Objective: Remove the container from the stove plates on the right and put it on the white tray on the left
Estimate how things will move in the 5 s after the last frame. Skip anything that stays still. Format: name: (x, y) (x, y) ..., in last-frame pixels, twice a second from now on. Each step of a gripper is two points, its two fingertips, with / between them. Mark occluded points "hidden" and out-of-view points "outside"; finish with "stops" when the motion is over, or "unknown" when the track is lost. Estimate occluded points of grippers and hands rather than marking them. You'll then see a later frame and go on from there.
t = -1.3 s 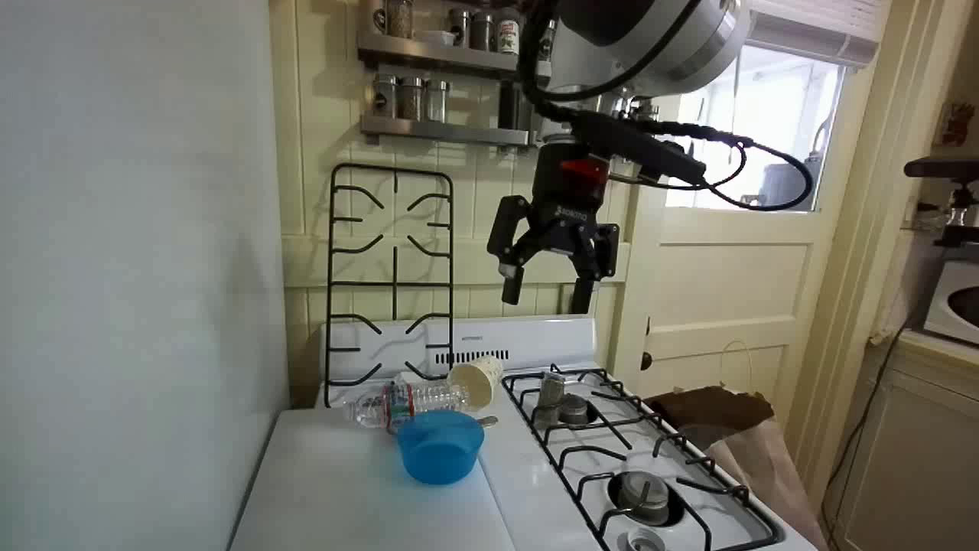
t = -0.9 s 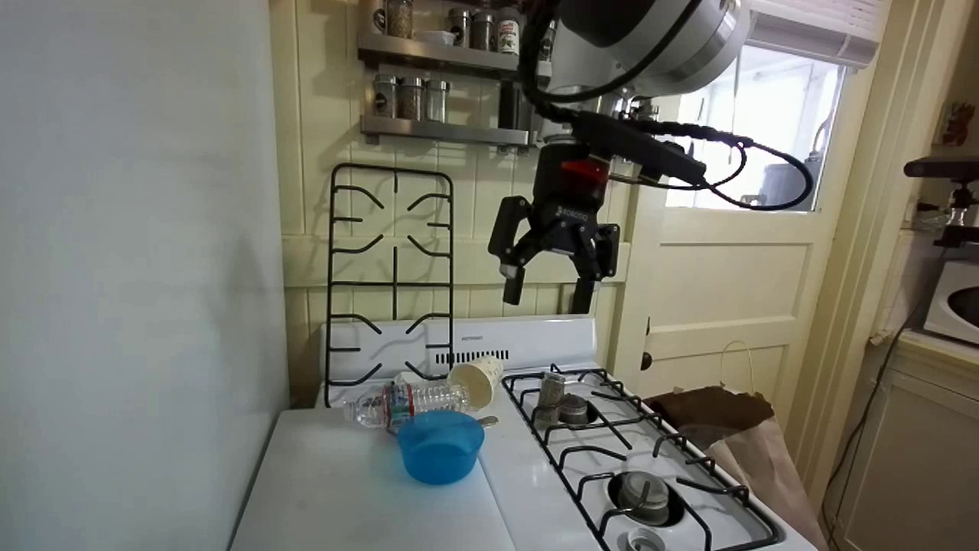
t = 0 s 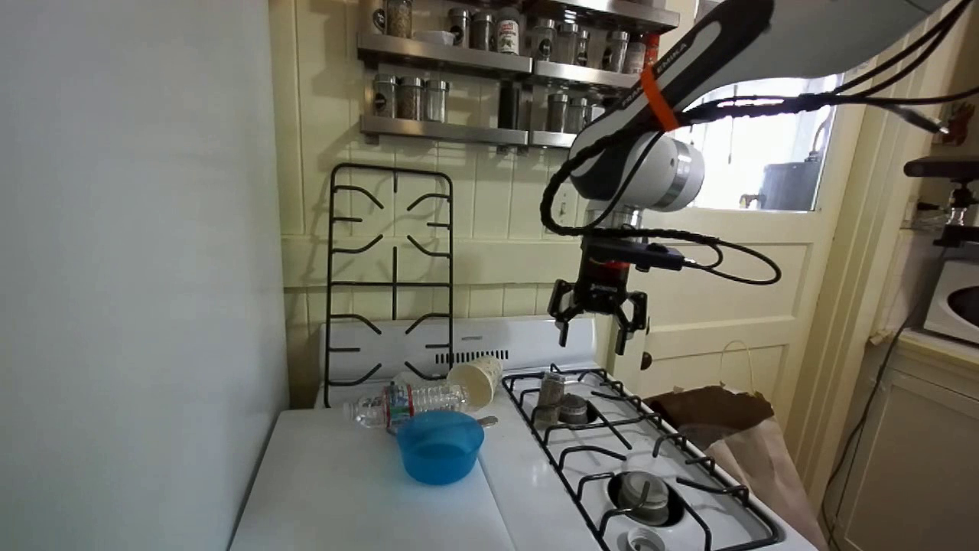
glass spice jar with metal lid: (549, 401) (549, 401) (549, 401) (549, 401) (549, 401) (550, 394) (550, 383) (540, 346) (496, 337) (460, 352) (431, 373)
gripper: (619, 354)/(566, 348) (607, 350)/(559, 346) (588, 355)/(549, 347) (589, 371)/(550, 366) (582, 384)/(544, 379) (567, 389)/(540, 386) (561, 381)/(541, 380) (553, 327)/(533, 328) (497, 320)/(479, 328) (491, 312)/(475, 322) (435, 328)/(422, 344)

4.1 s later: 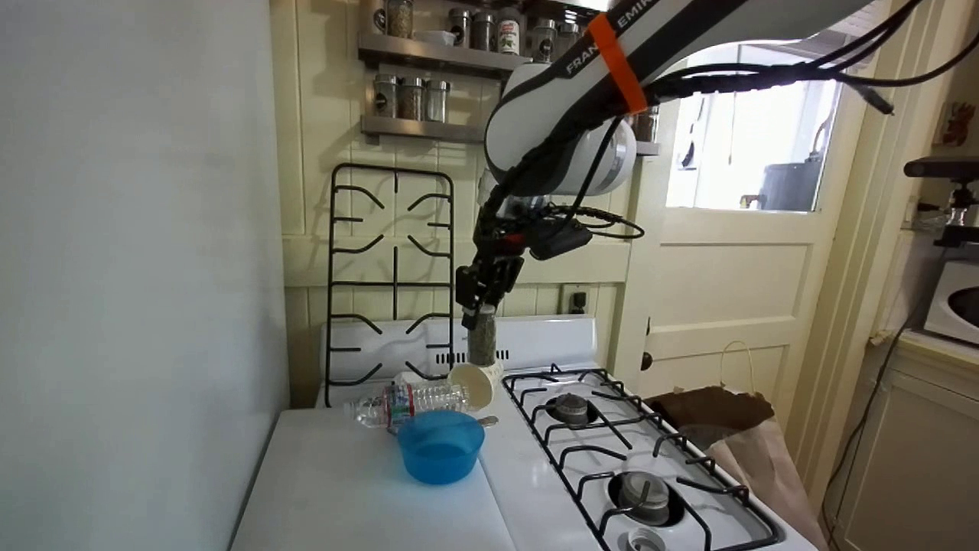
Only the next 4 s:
glass spice jar with metal lid: (482, 337) (453, 358) (423, 378) (394, 399) (362, 416) (355, 426) stops
gripper: (487, 318)/(470, 327) (483, 313)/(468, 324) (432, 336)/(420, 353) (385, 369)/(382, 391) (355, 389)/(358, 411) (348, 403)/(354, 423) (347, 403)/(357, 429) (372, 356)/(376, 386) (437, 335)/(437, 366)

